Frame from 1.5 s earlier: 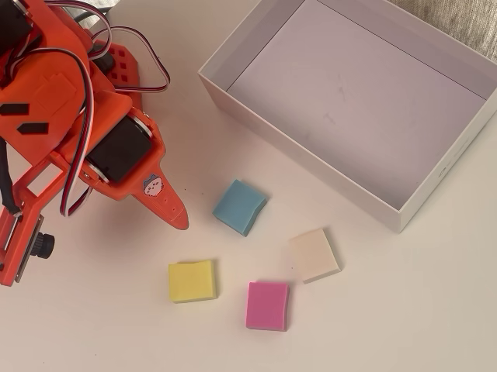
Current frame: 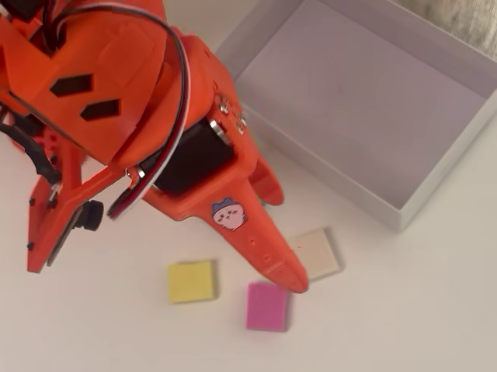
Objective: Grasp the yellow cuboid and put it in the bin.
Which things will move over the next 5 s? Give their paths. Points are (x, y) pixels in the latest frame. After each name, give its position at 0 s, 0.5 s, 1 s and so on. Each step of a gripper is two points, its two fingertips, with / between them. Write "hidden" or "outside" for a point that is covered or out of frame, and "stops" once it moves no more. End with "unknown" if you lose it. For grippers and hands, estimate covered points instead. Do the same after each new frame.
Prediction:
yellow cuboid: (193, 281) (193, 281) (193, 281) (217, 279) (242, 277) (266, 275) (361, 29) (389, 54) (396, 65) stops
gripper: (279, 200)/(302, 278) (206, 228)/(214, 312) (180, 236)/(182, 316) (184, 248)/(188, 319) (187, 253)/(189, 275) (253, 258)/(266, 279) (345, 9)/(371, 3) (353, 49)/(399, 32) (418, 156)/(450, 123) (189, 252)/(202, 264) (178, 226)/(197, 243)

